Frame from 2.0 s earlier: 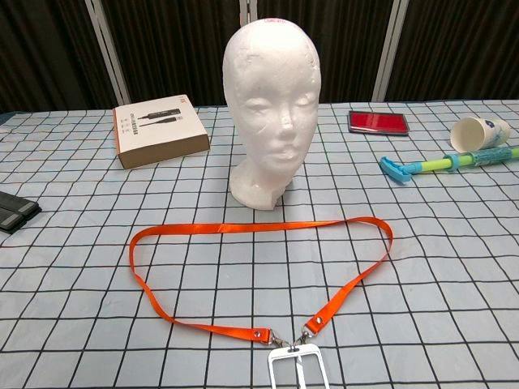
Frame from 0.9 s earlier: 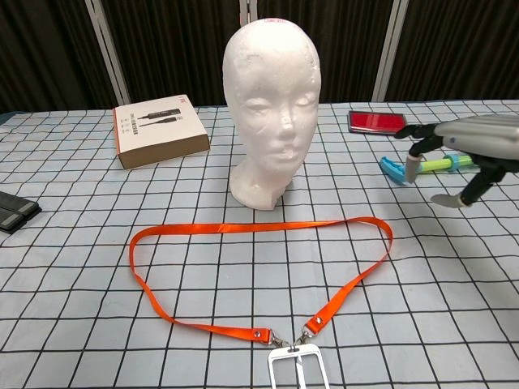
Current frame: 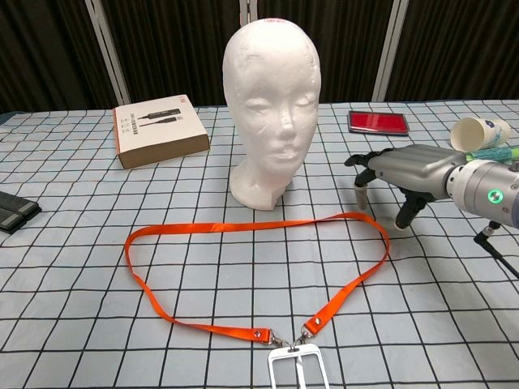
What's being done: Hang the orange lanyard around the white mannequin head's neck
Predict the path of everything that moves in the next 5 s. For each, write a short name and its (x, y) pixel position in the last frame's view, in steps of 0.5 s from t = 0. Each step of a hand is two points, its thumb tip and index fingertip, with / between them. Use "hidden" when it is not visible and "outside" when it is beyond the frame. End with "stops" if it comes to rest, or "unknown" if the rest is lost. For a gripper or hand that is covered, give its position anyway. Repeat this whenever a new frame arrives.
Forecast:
orange lanyard with badge holder: (261, 290) (259, 290) (259, 291) (264, 293) (269, 293) (272, 293) (272, 293) (272, 293) (276, 293) (276, 292) (273, 255)
left robot hand: outside outside outside outside outside (109, 206)/(136, 177) (152, 232)/(172, 211) (157, 241)/(173, 226) (161, 237)/(166, 233) (160, 222)/(167, 220) (126, 155)/(135, 152)
right robot hand: (379, 220)/(362, 208) (363, 214)/(348, 203) (355, 226)/(343, 214) (358, 229)/(357, 222) (375, 223)/(375, 217) (383, 220)/(383, 215) (384, 219)/(384, 214) (385, 216)/(386, 211) (389, 216)/(391, 211) (392, 212)/(395, 207) (404, 169)/(406, 164)

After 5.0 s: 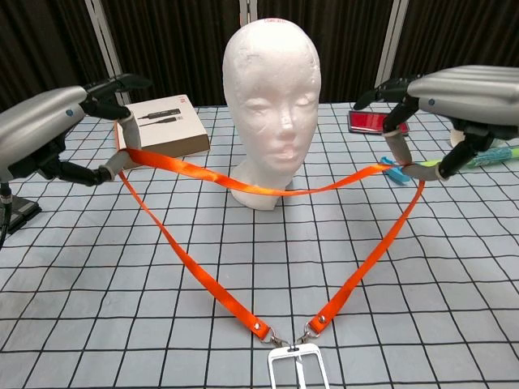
orange lanyard with badge holder: (273, 255) (269, 186) (264, 136) (273, 108) (277, 101) (286, 119) (313, 163) (318, 172) stops
left robot hand: (126, 155)/(135, 152) (126, 67)/(135, 62) (124, 23)/(132, 18) (140, 4)/(146, 2) (155, 10)/(160, 8) (163, 28)/(165, 16) (168, 44)/(163, 11) (73, 68)/(62, 18) outside outside outside
right robot hand: (404, 169)/(406, 164) (386, 92)/(390, 85) (377, 25)/(383, 16) (391, 0)/(395, 0) outside (378, 11)/(379, 0) (385, 34)/(381, 0) (481, 14)/(456, 0) (489, 75)/(436, 76) (432, 149)/(380, 159) (375, 188)/(333, 197)

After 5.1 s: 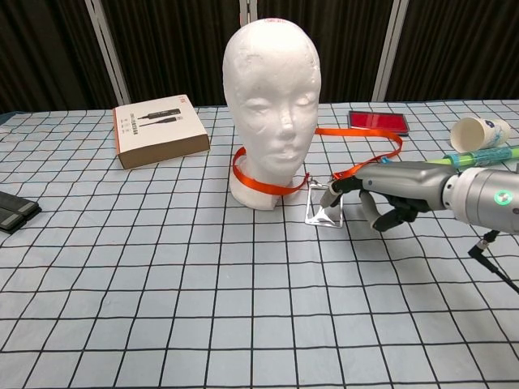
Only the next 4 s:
orange lanyard with badge holder: (318, 172) (317, 173) (313, 182) (309, 194) (305, 209) (302, 225) (302, 233) stops
right robot hand: (364, 195)/(324, 204) (353, 211)/(313, 222) (347, 228)/(305, 242) (349, 251)/(304, 269) (356, 284)/(307, 306) (367, 311)/(314, 338) (395, 293)/(334, 319) (456, 178)/(379, 200) outside

